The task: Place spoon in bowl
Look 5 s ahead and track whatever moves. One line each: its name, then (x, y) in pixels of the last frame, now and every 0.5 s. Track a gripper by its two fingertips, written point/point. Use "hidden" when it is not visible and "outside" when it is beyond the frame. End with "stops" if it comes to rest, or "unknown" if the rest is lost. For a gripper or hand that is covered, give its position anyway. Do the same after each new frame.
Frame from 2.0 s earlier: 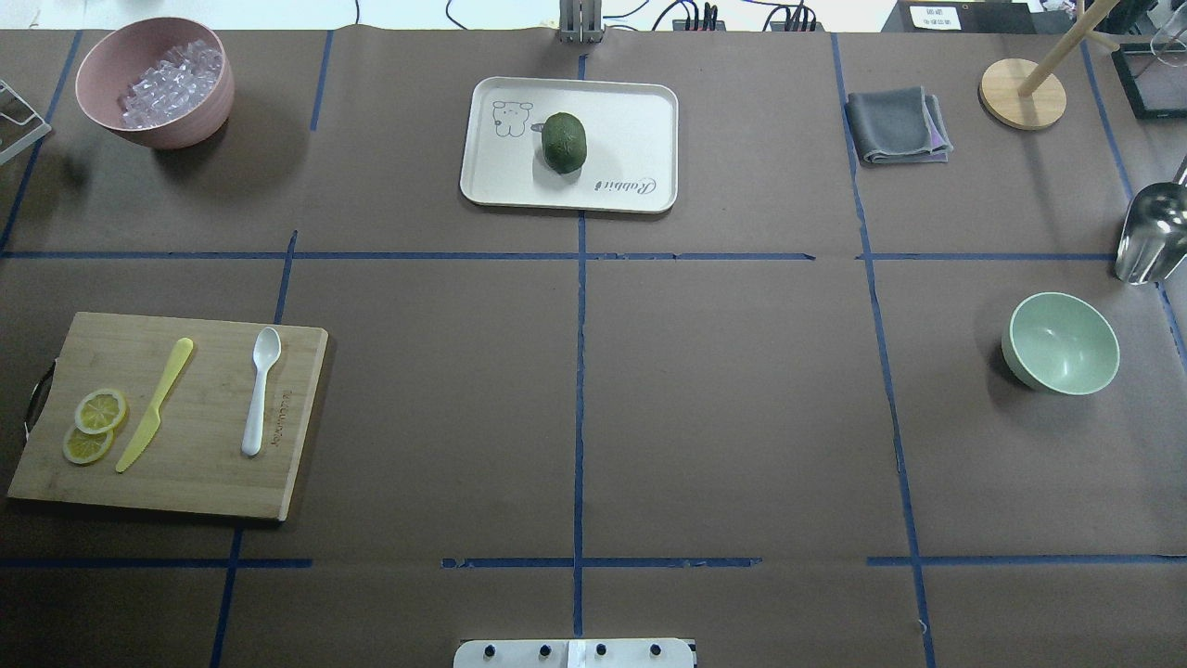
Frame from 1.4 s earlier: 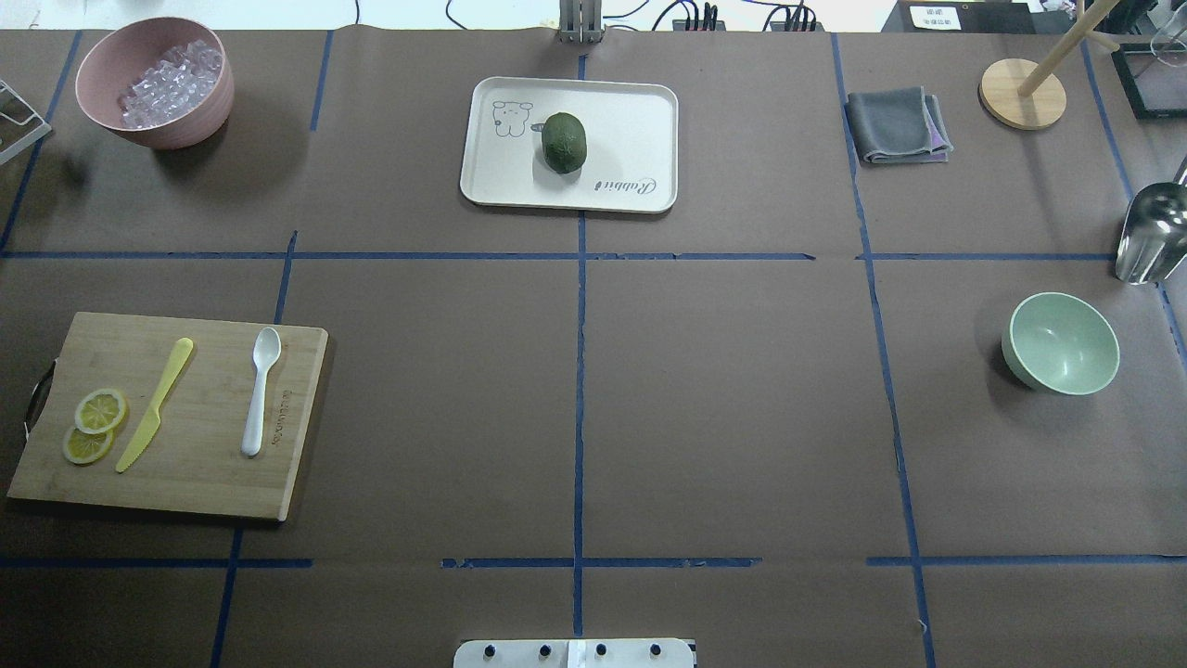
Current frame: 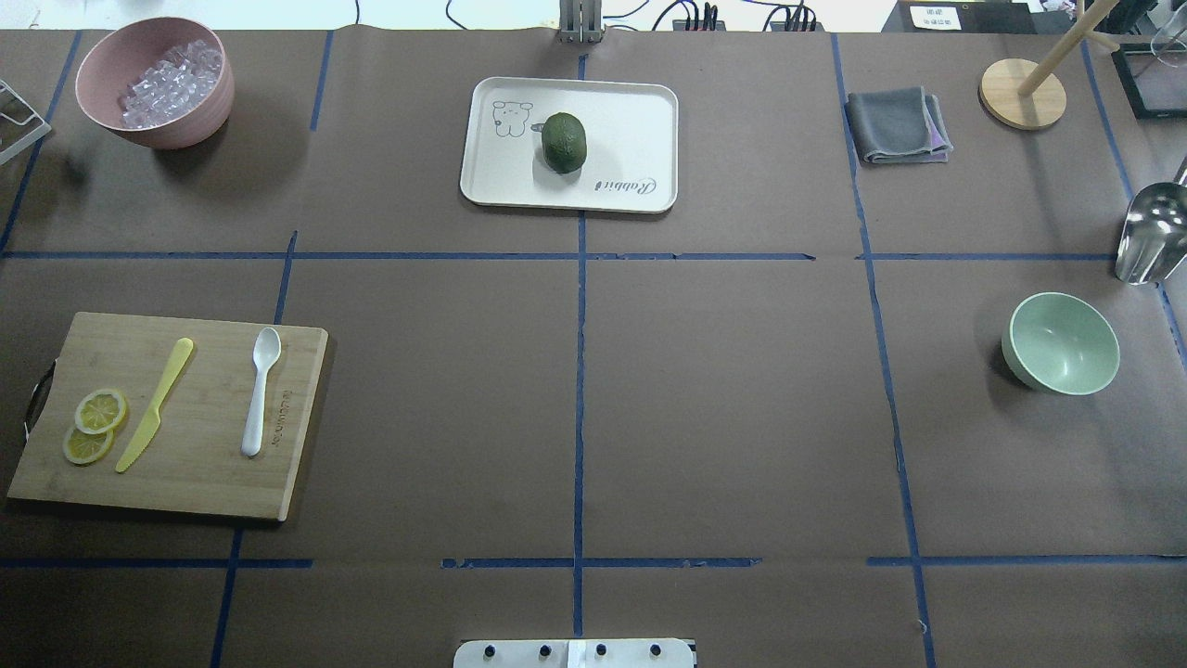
light green bowl: (1061, 343) (1061, 343) (1061, 343) (1061, 343) (1061, 343) (1037, 330) (961, 290) (799, 281) (701, 308) (628, 344) (570, 373)
robot's right gripper: outside (1132, 262)/outside (1092, 305)/(1153, 306) (1068, 337)/(1128, 335) (1066, 346)/(1106, 344) (1076, 346)/(1079, 346) (1014, 306)/(1016, 306) (867, 287)/(870, 288) (689, 351)/(692, 351) (623, 381)/(627, 382) (622, 380)/(626, 381)

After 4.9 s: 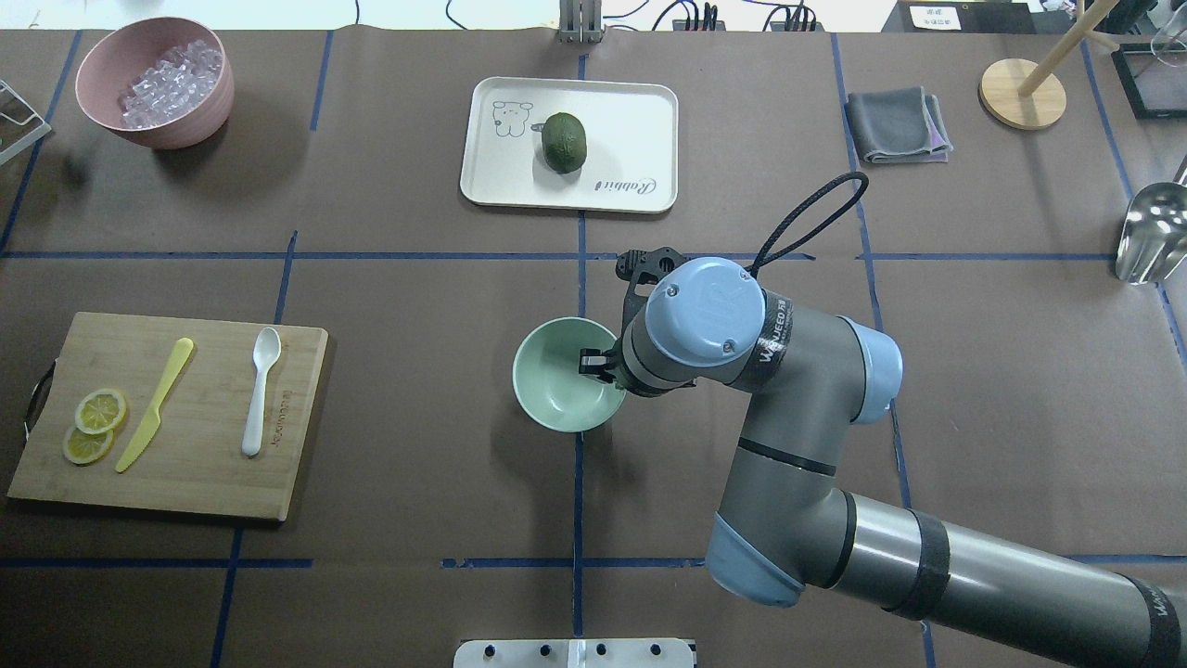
robot's left gripper: outside outside outside outside (15, 295)/(96, 294) (153, 320)/(226, 318) (217, 342)/(283, 341) (222, 355)/(284, 355) (232, 372)/(292, 374) (229, 380)/(282, 381) (232, 381)/(282, 382)
robot's right gripper: (621, 380)/(624, 380) (621, 380)/(628, 381) (592, 356)/(648, 363) (674, 291)/(750, 298) (795, 267)/(873, 259) (910, 260)/(985, 247) (965, 263)/(1036, 250) stops

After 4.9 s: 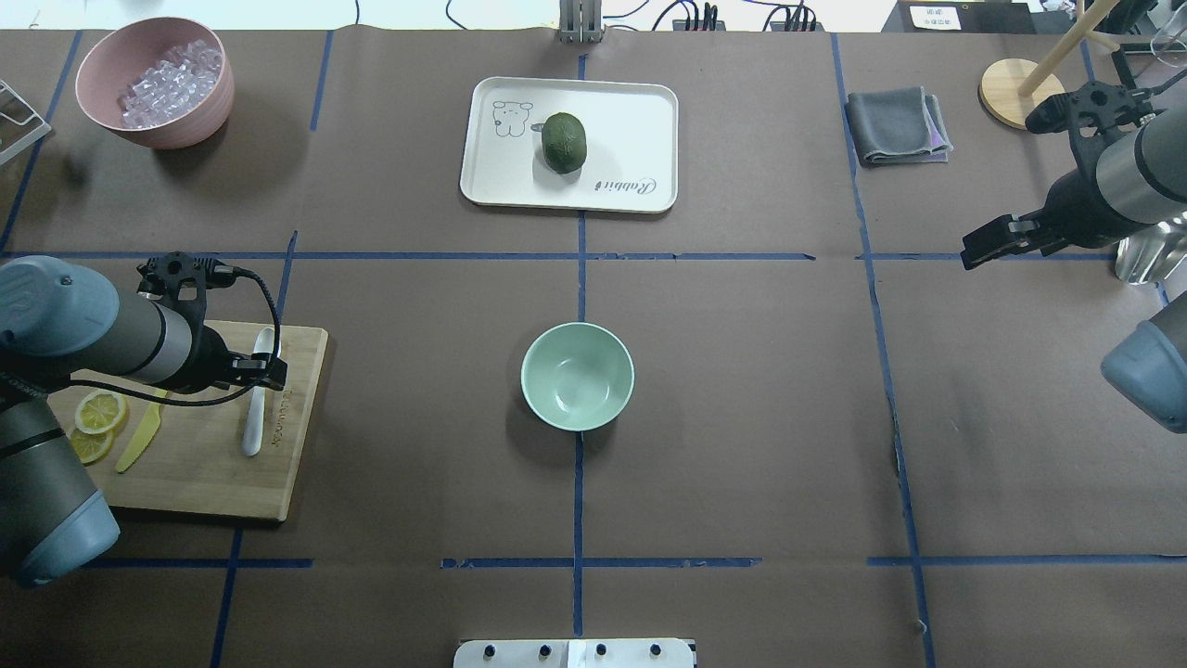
white plastic spoon: (260, 388) (260, 388) (260, 388) (258, 388) (253, 389) (339, 388) (447, 387) (530, 387) (550, 391) (569, 396) (584, 399)
robot's left gripper: (232, 381)/(282, 382) (234, 383)/(283, 384) (239, 385)/(283, 387) (254, 388)/(274, 389) (254, 390)/(266, 390) (250, 394)/(264, 394) (385, 373)/(399, 372) (549, 381)/(562, 380) (576, 392)/(589, 391) (567, 391)/(595, 389) (520, 378)/(598, 372)
robot's right gripper: (965, 262)/(1036, 249) (966, 261)/(1037, 248) (966, 260)/(1038, 248) (970, 259)/(1043, 247) (972, 258)/(1044, 246) (972, 257)/(1044, 245) (987, 259)/(1059, 248) (1047, 256)/(1117, 244) (1063, 253)/(1132, 241) stops

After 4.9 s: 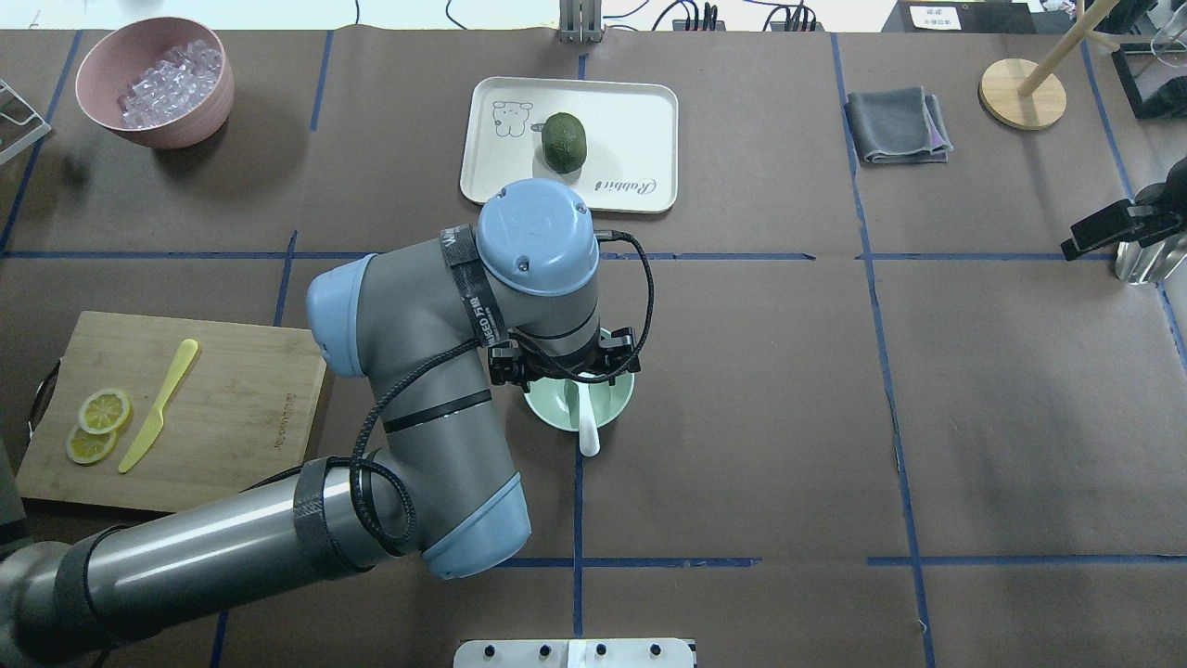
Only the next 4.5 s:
robot's left gripper: (531, 383)/(607, 377) (394, 337)/(477, 344) (194, 253)/(279, 268) (4, 219)/(89, 238) outside outside outside outside stops
robot's right gripper: (1065, 252)/(1134, 240) (1129, 257)/outside outside outside outside stops

